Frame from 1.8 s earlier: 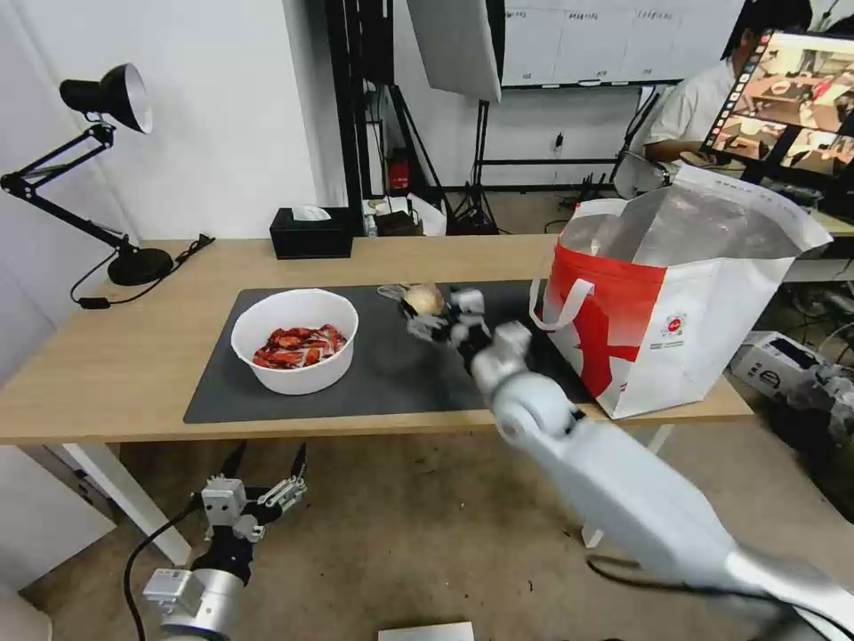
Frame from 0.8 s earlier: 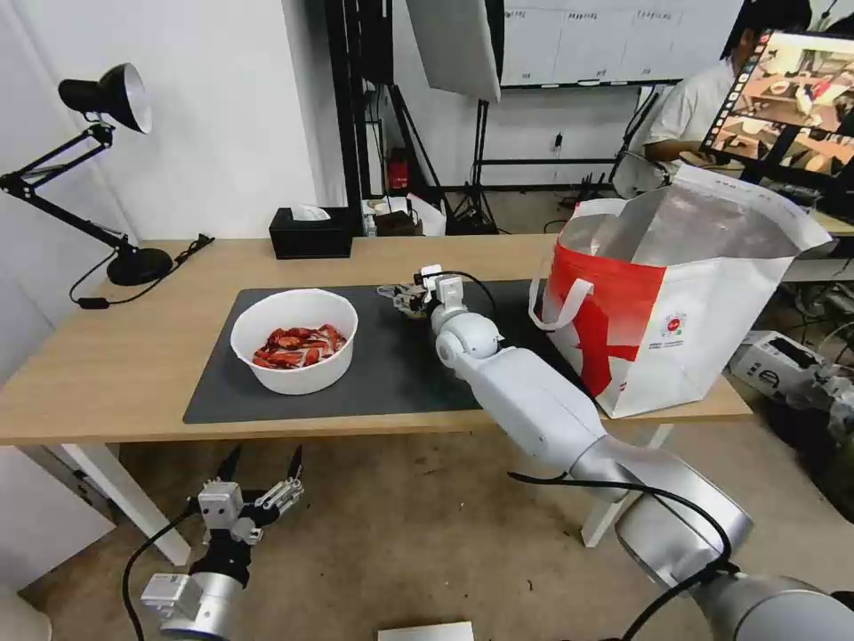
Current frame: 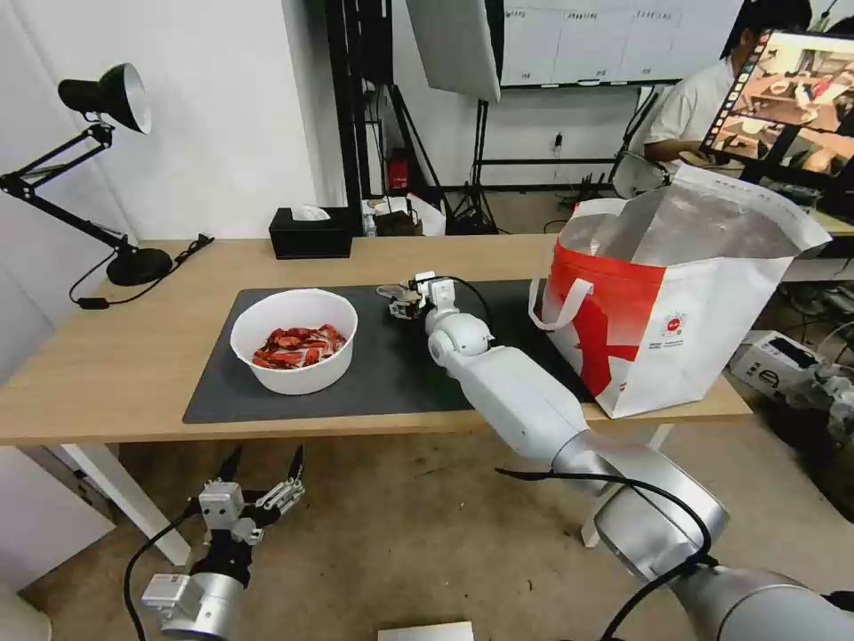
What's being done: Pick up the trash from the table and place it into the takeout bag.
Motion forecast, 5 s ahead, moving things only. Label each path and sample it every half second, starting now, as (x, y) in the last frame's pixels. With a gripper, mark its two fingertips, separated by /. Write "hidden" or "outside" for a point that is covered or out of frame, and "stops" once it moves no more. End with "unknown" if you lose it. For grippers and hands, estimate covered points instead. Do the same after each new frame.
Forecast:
bun in clear plastic wrapper: (418, 298) (416, 298) (418, 296) (431, 285) (444, 274) (482, 225) (546, 201) (628, 194) (646, 196) hidden hidden
robot's right gripper: (436, 289)/(394, 297) (437, 292)/(395, 300) (438, 295)/(401, 302) (428, 296)/(414, 298) (447, 268)/(442, 269) (468, 224)/(463, 226) (568, 181)/(562, 182) (658, 190)/(652, 191) (660, 202)/(640, 203) (682, 200)/(620, 205) (690, 207)/(612, 213)

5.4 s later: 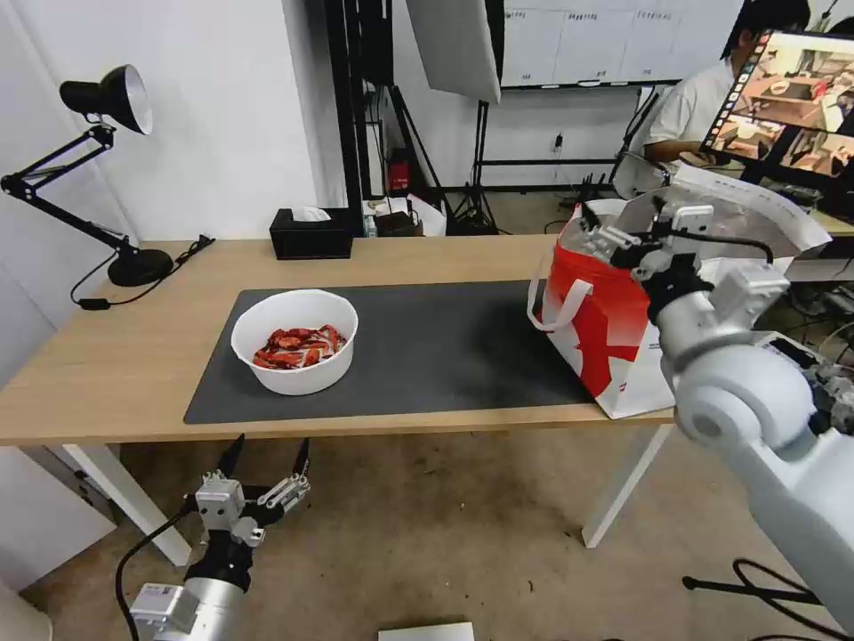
robot's left gripper: (240, 439)/(307, 441) (242, 439)/(309, 440) (247, 439)/(313, 441) (246, 443)/(311, 444) (231, 432)/(297, 432) (193, 333)/(256, 329) (220, 342)/(270, 330) (224, 338)/(270, 322) (216, 348)/(263, 331) (230, 353)/(261, 340) (252, 347)/(257, 345)
robot's right gripper: (655, 200)/(582, 204) (596, 323)/(534, 338) (595, 412)/(535, 425) (583, 423)/(524, 435) stops

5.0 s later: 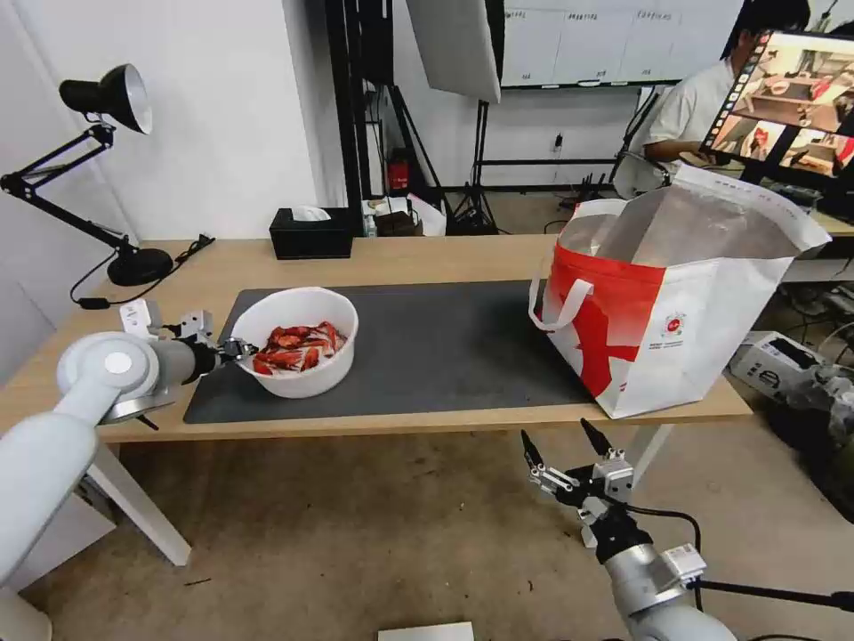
white bowl of crayfish shells: (295, 342) (301, 309) (282, 245) (317, 243) (432, 195) (575, 140) (647, 161) (664, 199) (679, 245) (674, 269) hidden
robot's left gripper: (252, 347)/(257, 345) (254, 292)/(255, 292) (221, 238)/(221, 238) (255, 238)/(255, 238) (381, 184)/(381, 184) (518, 106)/(519, 106) (578, 128)/(578, 128) (599, 156)/(600, 156) (620, 203)/(620, 203) (624, 234)/(624, 235) (611, 226)/(625, 233)

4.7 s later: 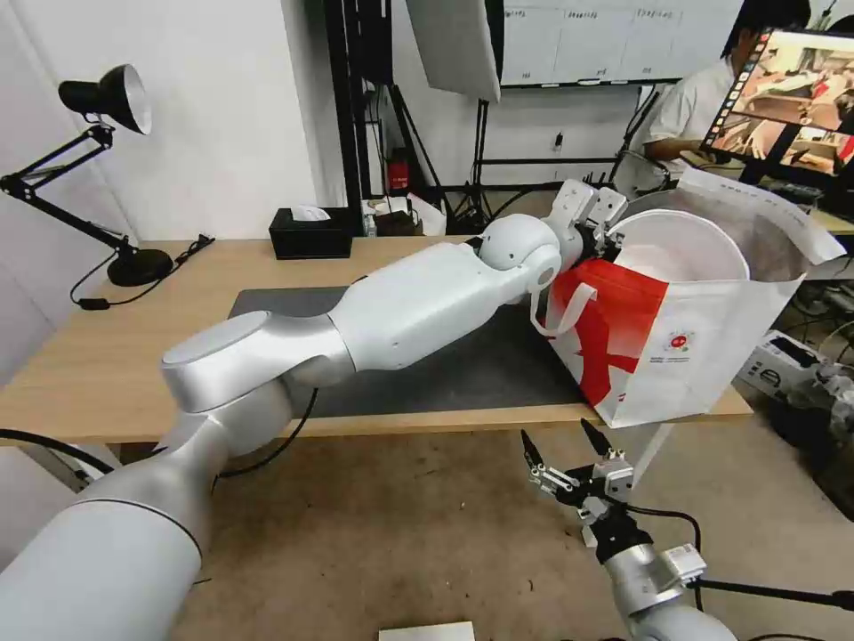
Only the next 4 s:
robot's left gripper: (620, 235)/(621, 236) (610, 209)/(638, 223) (562, 106)/(628, 128) (377, 119)/(442, 135) (274, 205)/(337, 216) (220, 321)/(287, 327) (218, 391)/(283, 390) (225, 418)/(289, 416) (227, 419)/(291, 416)

